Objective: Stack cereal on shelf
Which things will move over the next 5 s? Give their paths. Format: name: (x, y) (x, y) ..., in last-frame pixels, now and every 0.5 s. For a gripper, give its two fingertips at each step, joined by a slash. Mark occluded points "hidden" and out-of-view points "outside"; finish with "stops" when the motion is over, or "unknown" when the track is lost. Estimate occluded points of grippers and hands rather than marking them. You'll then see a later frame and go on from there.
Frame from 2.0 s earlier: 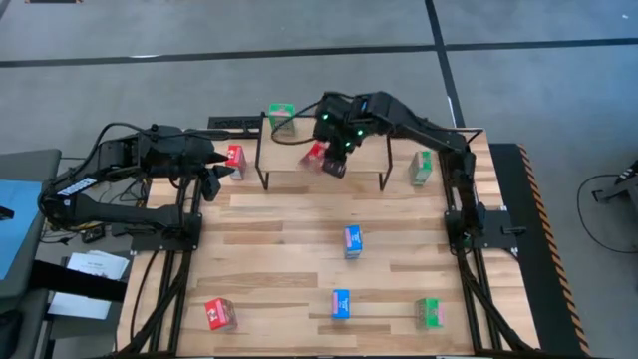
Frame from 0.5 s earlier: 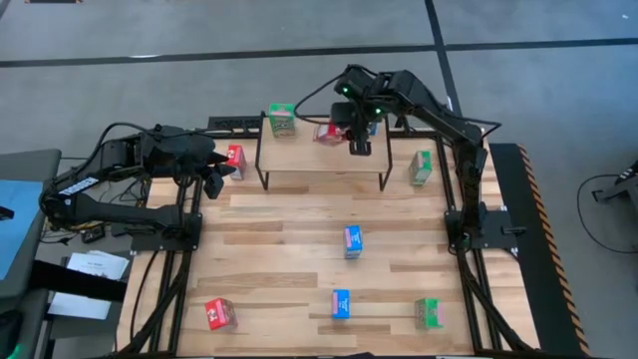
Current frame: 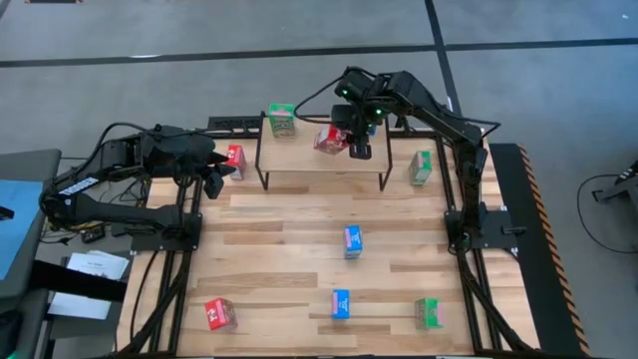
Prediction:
robot's right gripper: (344, 144)/(343, 133) (339, 146)/(338, 135) (338, 147)/(337, 133) (338, 144)/(337, 129) (338, 144)/(337, 129) (337, 141)/(336, 123) (338, 134)/(337, 115) (351, 130)/(352, 111) (358, 156)/(361, 141) (372, 182)/(374, 168) (363, 180)/(366, 166)

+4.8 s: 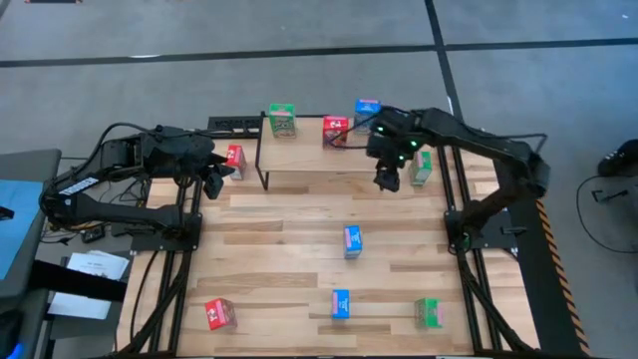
robot's right gripper: (373, 183)/(375, 169) (346, 169)/(350, 154) (341, 165)/(346, 151) (336, 157)/(342, 143) (330, 161)/(336, 146) (326, 155)/(333, 141) (323, 158)/(329, 144) (309, 172)/(315, 158) (317, 159)/(325, 146) (318, 154)/(327, 141) (316, 150)/(325, 137)

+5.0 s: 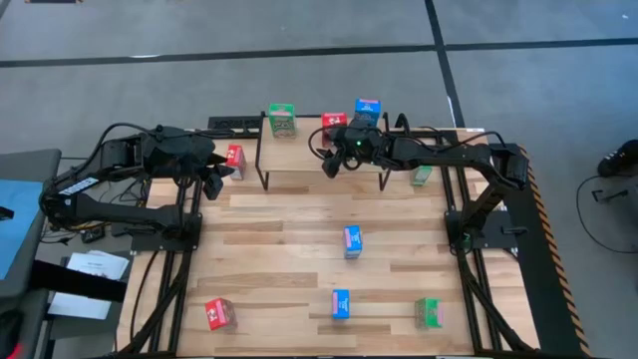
robot's right gripper: (316, 150)/(325, 137) (321, 158)/(330, 145) (326, 154)/(335, 142) (325, 147)/(334, 135) (319, 148)/(328, 136) (316, 141)/(326, 130) (315, 142)/(324, 130) (325, 132)/(336, 122) (336, 112)/(347, 108) (340, 120)/(352, 116) (340, 119)/(353, 115)

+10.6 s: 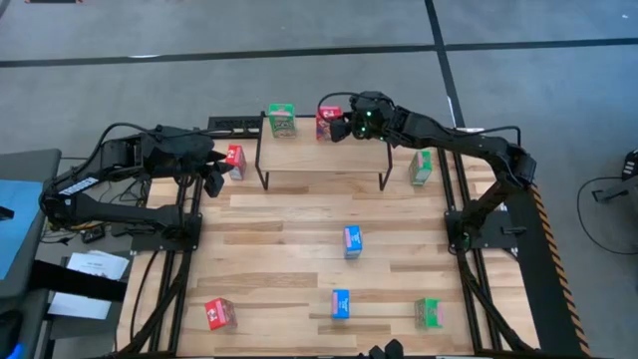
robot's left gripper: (228, 157)/(234, 166) (227, 157)/(234, 166) (225, 159)/(232, 168) (223, 162)/(229, 171) (225, 183)/(229, 193) (225, 189)/(229, 198) (223, 169)/(231, 181) (222, 150)/(235, 159) (227, 153)/(239, 162) (219, 145)/(233, 155) (223, 145)/(239, 155)
robot's right gripper: (331, 118)/(344, 113) (331, 117)/(344, 112) (335, 124)/(346, 116) (338, 154)/(348, 144) (336, 182)/(345, 172) (337, 188)/(346, 177) (338, 186)/(347, 175) (343, 169)/(352, 158) stops

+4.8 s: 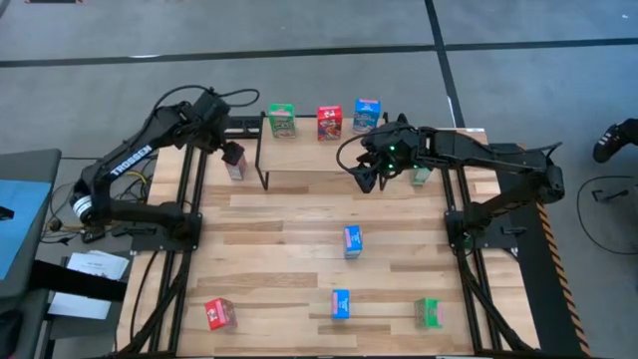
robot's left gripper: (219, 143)/(235, 153) (226, 148)/(242, 157) (228, 153)/(244, 160) (224, 152)/(241, 158) (223, 151)/(241, 156) (225, 151)/(243, 156) (226, 156)/(243, 161) (226, 156)/(242, 161) (230, 157)/(240, 160) (226, 160)/(236, 165) (219, 154)/(229, 159)

